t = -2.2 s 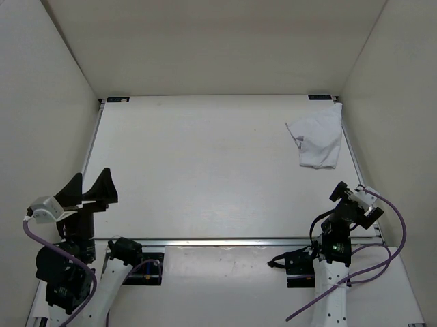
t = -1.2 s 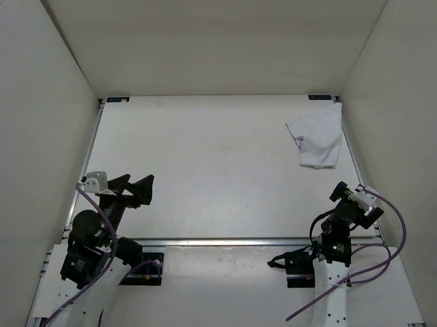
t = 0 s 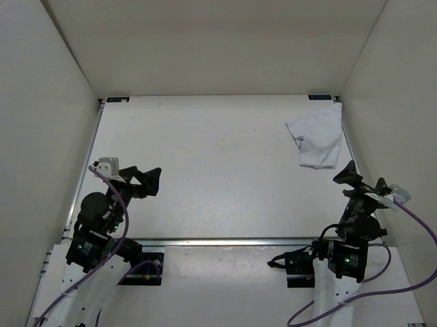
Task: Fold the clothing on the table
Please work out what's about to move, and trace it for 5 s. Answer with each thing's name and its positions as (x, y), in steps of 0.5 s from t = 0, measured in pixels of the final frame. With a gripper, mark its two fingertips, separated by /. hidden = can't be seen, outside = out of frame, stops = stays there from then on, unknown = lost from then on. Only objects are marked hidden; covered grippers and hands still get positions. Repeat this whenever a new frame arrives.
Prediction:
white cloth garment: (318, 137) (318, 137) (318, 137) (318, 137) (318, 137) (318, 137) (318, 137) (292, 130) (249, 138) (231, 155) (231, 155)
robot's left gripper: (135, 168)/(159, 170) (147, 153)/(170, 153) (149, 140)/(171, 138) (169, 120)/(191, 120) (172, 141)/(192, 140) (172, 141)/(192, 139) (173, 141)/(192, 140) (173, 142)/(192, 141) (171, 134)/(191, 133) (186, 154)/(204, 154) (194, 171)/(207, 169)
robot's right gripper: (354, 160)/(380, 176) (309, 153)/(334, 159) (325, 146)/(348, 155) (320, 137)/(343, 143) (303, 140)/(325, 143) (296, 138)/(316, 139) (307, 142)/(320, 142) (303, 126)/(303, 126) (251, 126)/(254, 124) (265, 152)/(283, 151) (262, 175)/(279, 176)

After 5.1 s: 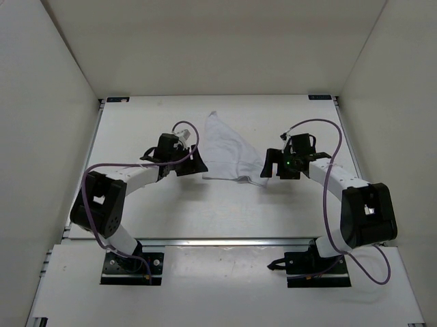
white cloth garment: (231, 155) (231, 155) (231, 155) (231, 155) (230, 155) (231, 139) (232, 144) (234, 147) (239, 120) (233, 108) (231, 135)
robot's left gripper: (195, 171)/(209, 169) (198, 176)/(210, 173) (203, 174)/(208, 173) (205, 174)/(205, 174) (203, 173)/(203, 173) (203, 155)/(203, 155) (187, 64)/(187, 64) (190, 172)/(190, 172) (198, 86)/(198, 86) (183, 111)/(183, 111) (182, 178)/(182, 178)
robot's right gripper: (262, 175)/(278, 177) (262, 177)/(278, 178) (262, 177)/(278, 178) (260, 182)/(270, 183) (262, 180)/(262, 181) (268, 146)/(268, 146) (283, 69)/(283, 69) (269, 176)/(269, 176) (279, 86)/(279, 86) (280, 123)/(280, 123) (269, 185)/(269, 185)

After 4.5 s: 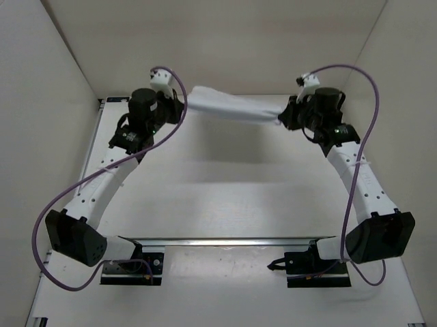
white cloth garment: (234, 107) (231, 134) (228, 160) (226, 163) (225, 159) (225, 159) (224, 159) (224, 159) (228, 159) (232, 159) (235, 159)
robot's left gripper: (182, 103)/(182, 103) (182, 177)/(182, 177) (186, 173)/(186, 173) (184, 153)/(188, 152) (174, 150)/(191, 147) (191, 168)/(192, 168) (187, 172)/(188, 172) (185, 174)/(186, 174) (185, 174)/(186, 174) (191, 173)/(192, 173) (194, 159)/(197, 159)
robot's right gripper: (281, 116)/(281, 116) (269, 184)/(269, 184) (265, 169)/(265, 169) (261, 149)/(265, 149) (258, 144)/(271, 144) (254, 154)/(267, 154) (256, 160)/(265, 160) (259, 164)/(259, 164) (262, 164)/(262, 164) (271, 163)/(271, 163) (270, 164)/(281, 166)

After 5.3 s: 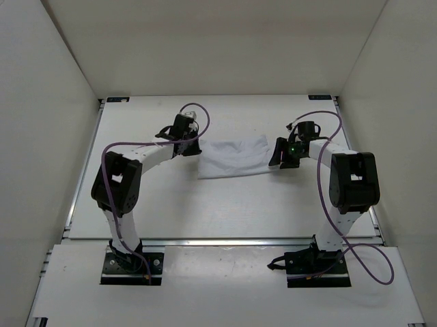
white cloth garment: (235, 159) (235, 156) (236, 152) (237, 154) (234, 160) (232, 164) (230, 162) (228, 160) (223, 161) (219, 161) (220, 161)
robot's left gripper: (200, 151)/(201, 151) (203, 151)/(204, 151) (207, 154)/(208, 154) (221, 158)/(222, 158) (214, 158)/(215, 158) (203, 167)/(204, 167) (207, 168)/(208, 168) (210, 169)/(211, 168) (206, 168)/(207, 168) (198, 142)/(199, 142) (217, 164)/(218, 164)
robot's right gripper: (270, 164)/(278, 166) (271, 169)/(271, 169) (272, 145)/(272, 145) (239, 147)/(239, 147) (226, 154)/(227, 154) (229, 153)/(229, 153) (216, 141)/(216, 141) (209, 156)/(209, 156) (210, 156)/(221, 152) (230, 167)/(233, 167) (233, 165)/(234, 165)

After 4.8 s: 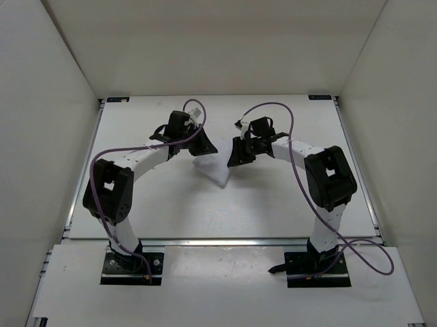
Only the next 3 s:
robot's left gripper: (217, 150)/(217, 150) (215, 174)/(216, 174) (209, 150)/(210, 150) (215, 159)/(215, 159) (208, 165)/(209, 165) (188, 149)/(207, 145) (165, 142)/(188, 143)
robot's right gripper: (228, 165)/(230, 164) (238, 171)/(239, 171) (242, 138)/(242, 138) (225, 152)/(225, 152) (228, 156)/(228, 156) (246, 127)/(256, 129) (261, 153)/(281, 152)

